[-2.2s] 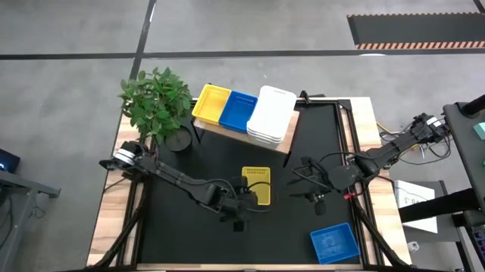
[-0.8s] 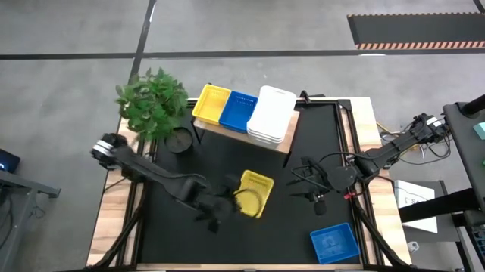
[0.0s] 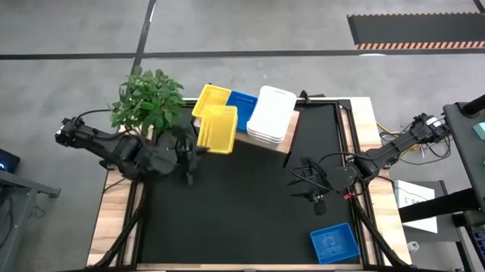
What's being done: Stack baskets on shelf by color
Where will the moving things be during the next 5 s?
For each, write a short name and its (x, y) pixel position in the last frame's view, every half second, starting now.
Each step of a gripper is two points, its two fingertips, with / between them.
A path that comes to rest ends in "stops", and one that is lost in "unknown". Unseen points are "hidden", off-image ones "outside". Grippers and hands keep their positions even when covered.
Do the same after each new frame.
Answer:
yellow plastic basket: (217, 129) (211, 110) (208, 99) (208, 97) (210, 97) stops
left gripper: (208, 147)/(208, 150) (205, 129)/(205, 131) (202, 116)/(202, 119) (203, 114)/(203, 116) (203, 114)/(203, 116) (201, 114)/(201, 116) (202, 112)/(201, 118) (205, 112)/(203, 122) (198, 118)/(197, 127) (186, 132)/(185, 141) (183, 162)/(181, 171)

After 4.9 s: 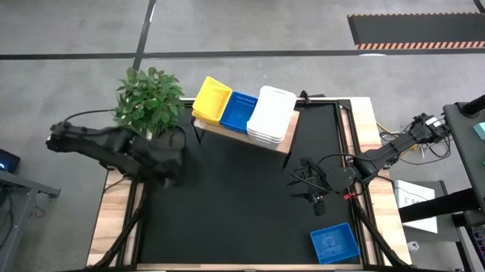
green potted plant: (153, 105) (153, 105) (152, 104) (152, 100) (153, 96) stops
left gripper: (183, 160)/(180, 170) (186, 168)/(183, 177) (196, 162)/(192, 171) (196, 154)/(193, 163) (196, 146)/(193, 155) (196, 165)/(194, 174) (194, 174)/(193, 179) (182, 164)/(181, 168) (171, 157)/(172, 160) stops
right gripper: (287, 184)/(290, 196) (287, 184)/(290, 196) (287, 184)/(290, 196) (287, 184)/(290, 196) (287, 184)/(290, 196) (282, 180)/(284, 190) (272, 165)/(272, 174) (234, 123)/(233, 128) (210, 97)/(210, 100) (204, 93)/(203, 95) (202, 96)/(201, 98)

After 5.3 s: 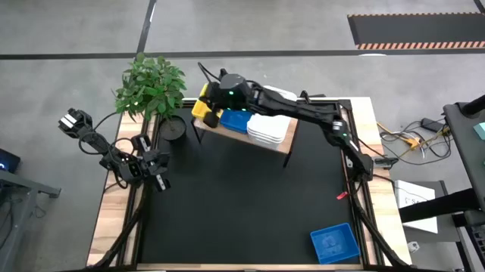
blue plastic basket: (334, 243) (334, 243) (334, 243) (334, 243) (335, 243) (329, 238) (291, 232) (244, 211) (223, 147) (226, 121) (234, 106)
left gripper: (169, 156)/(170, 159) (169, 156)/(170, 159) (176, 161)/(176, 164) stops
right gripper: (200, 97)/(199, 100) (247, 162)/(247, 166) (287, 221)/(289, 228) (306, 244)/(312, 252) (311, 244)/(317, 251) (313, 246)/(315, 248) (291, 242)/(293, 244) (260, 227)/(261, 229) (239, 161)/(239, 163) (237, 134)/(237, 136) (240, 119)/(239, 121)

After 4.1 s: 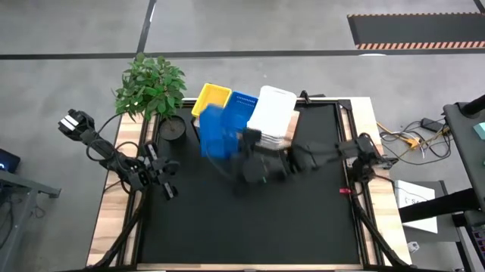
blue plastic basket: (221, 132) (228, 118) (235, 104) (241, 95) (241, 102) (240, 105) (240, 106) stops
left gripper: (180, 162)/(180, 165) (179, 162)/(179, 165) (178, 161)/(178, 164) (177, 160)/(177, 163) (177, 160)/(177, 163) (177, 160)/(177, 163) (177, 160)/(177, 163) (177, 160)/(177, 163) (177, 160)/(177, 163) (177, 160)/(177, 163) (181, 174)/(181, 177)
right gripper: (235, 146)/(235, 148) (238, 131)/(237, 133) (240, 116)/(240, 118) (242, 105)/(241, 107) (242, 105)/(240, 111) (232, 102)/(230, 109) (227, 102)/(226, 106) (228, 100)/(227, 103) (228, 100)/(227, 103) (229, 102)/(228, 105) (240, 131)/(239, 134)

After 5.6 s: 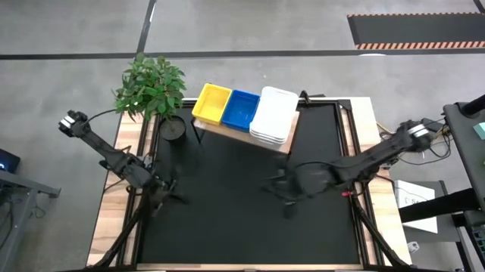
left gripper: (189, 201)/(187, 203) (187, 180)/(187, 182) (184, 161)/(184, 163) (183, 152)/(183, 154) (184, 153)/(185, 155) stops
right gripper: (261, 187)/(262, 190) (292, 177)/(292, 179) (311, 150)/(311, 152) (308, 157)/(308, 159) stops

